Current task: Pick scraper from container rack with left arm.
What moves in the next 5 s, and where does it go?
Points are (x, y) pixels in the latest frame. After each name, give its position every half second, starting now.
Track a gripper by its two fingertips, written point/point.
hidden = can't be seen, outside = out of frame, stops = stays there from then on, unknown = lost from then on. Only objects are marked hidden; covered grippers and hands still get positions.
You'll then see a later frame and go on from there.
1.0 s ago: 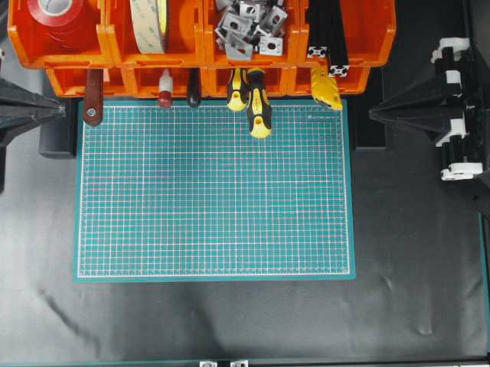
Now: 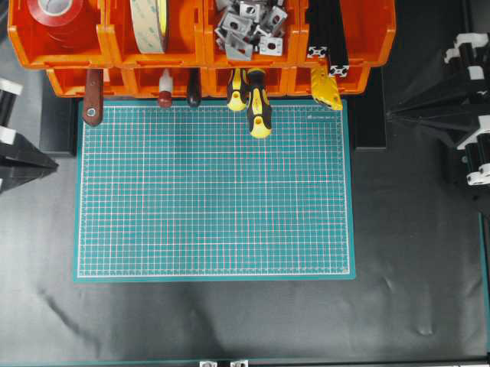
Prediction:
scraper with brown wooden handle: (95, 63) (95, 63) (95, 63) (95, 63) (95, 63) (95, 63) (95, 63) (92, 67) (88, 74) (98, 94) (156, 161)
robot's left gripper: (58, 160)/(56, 165) (51, 143)/(52, 148) (69, 145)/(71, 149) (84, 148)/(85, 153) (82, 110)/(94, 163) (98, 90)/(104, 142) (98, 91)/(103, 136) (99, 102)/(101, 123) (86, 114)/(89, 131) (64, 132)/(67, 149) (91, 247)/(90, 263)
robot's right gripper: (393, 116)/(391, 108) (397, 116)/(396, 108) (403, 107)/(402, 98) (407, 101)/(406, 93) (415, 95)/(414, 86) (416, 95)/(415, 86) (415, 95)/(415, 86) (419, 94)/(418, 85) (419, 95)/(418, 86) (420, 95)/(419, 86) (428, 92)/(427, 83)

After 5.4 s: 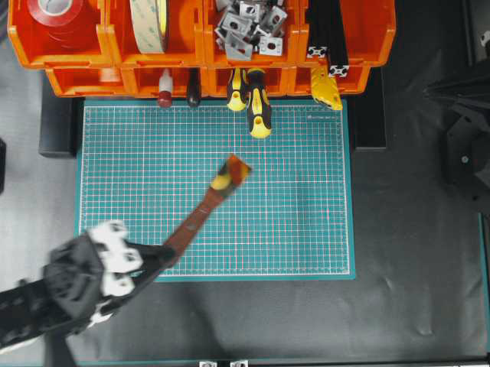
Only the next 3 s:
scraper with brown wooden handle: (201, 212) (232, 184) (234, 184) (233, 187) (229, 195) (220, 202) (208, 211)
robot's left gripper: (170, 254)/(164, 264) (214, 210)/(205, 219) (215, 209)/(207, 218) (216, 209)/(208, 220) (225, 197)/(200, 233) (195, 176)/(179, 229) (147, 168)/(148, 229)

